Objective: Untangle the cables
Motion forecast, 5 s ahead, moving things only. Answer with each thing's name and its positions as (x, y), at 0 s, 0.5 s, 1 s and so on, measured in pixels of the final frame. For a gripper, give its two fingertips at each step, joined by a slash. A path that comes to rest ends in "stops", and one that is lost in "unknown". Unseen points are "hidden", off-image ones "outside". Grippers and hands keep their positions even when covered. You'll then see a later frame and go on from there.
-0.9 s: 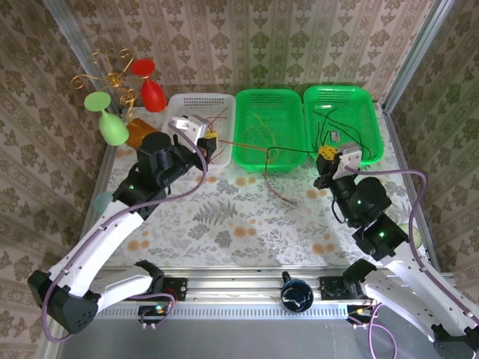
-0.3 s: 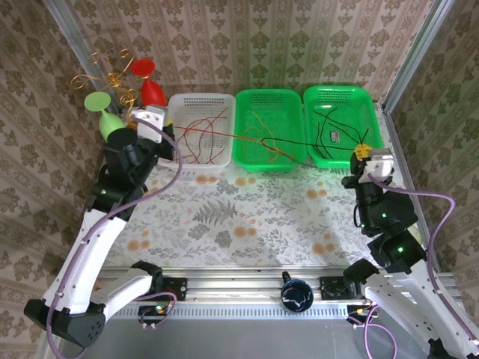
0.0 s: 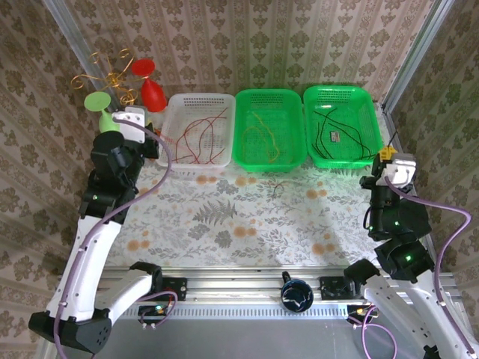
red cable: (220, 174) (192, 188) (213, 185) (216, 188) (217, 189) (217, 190) (217, 184) (217, 179) (211, 153) (205, 143) (201, 150)
black cable: (353, 164) (367, 179) (347, 120) (352, 96) (349, 109) (340, 140) (339, 142) stops
robot's left gripper: (146, 121)/(146, 121) (158, 132)/(159, 132) (188, 144)/(188, 144) (195, 152)/(195, 152) (198, 154)/(198, 154) (202, 155)/(202, 155) (202, 156)/(203, 156) (201, 146)/(201, 146) (191, 117)/(191, 117) (194, 81)/(194, 81) (171, 24)/(171, 24)
robot's right gripper: (386, 147)/(387, 147) (391, 142)/(391, 142) (383, 69)/(384, 69) (390, 12)/(391, 11) (365, 73)/(365, 73) (361, 118)/(361, 118) (355, 141)/(357, 143) (349, 126)/(368, 138) (334, 136)/(353, 149) (320, 133)/(339, 145) (321, 137)/(340, 148)

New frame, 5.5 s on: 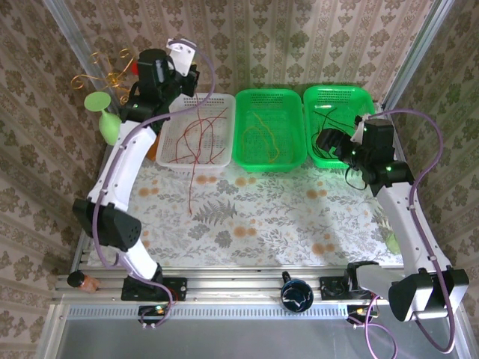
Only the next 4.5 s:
red cable: (197, 156) (200, 150) (203, 144) (207, 138) (208, 134) (207, 133) stops
robot's left gripper: (191, 63)/(192, 63) outside (191, 69)/(191, 69) (201, 136)/(201, 136) (192, 139)/(207, 143) (187, 126)/(211, 135) (171, 167)/(196, 173) (151, 157)/(178, 159) (137, 164)/(164, 163) (141, 161)/(167, 160)
robot's right gripper: (321, 136)/(341, 147) (322, 134)/(341, 144) (323, 136)/(343, 147) (324, 141)/(344, 152) (324, 144)/(344, 154) (324, 149)/(347, 159) (329, 174)/(356, 179) (330, 169)/(357, 172) (324, 165)/(350, 167) (324, 164)/(350, 166)

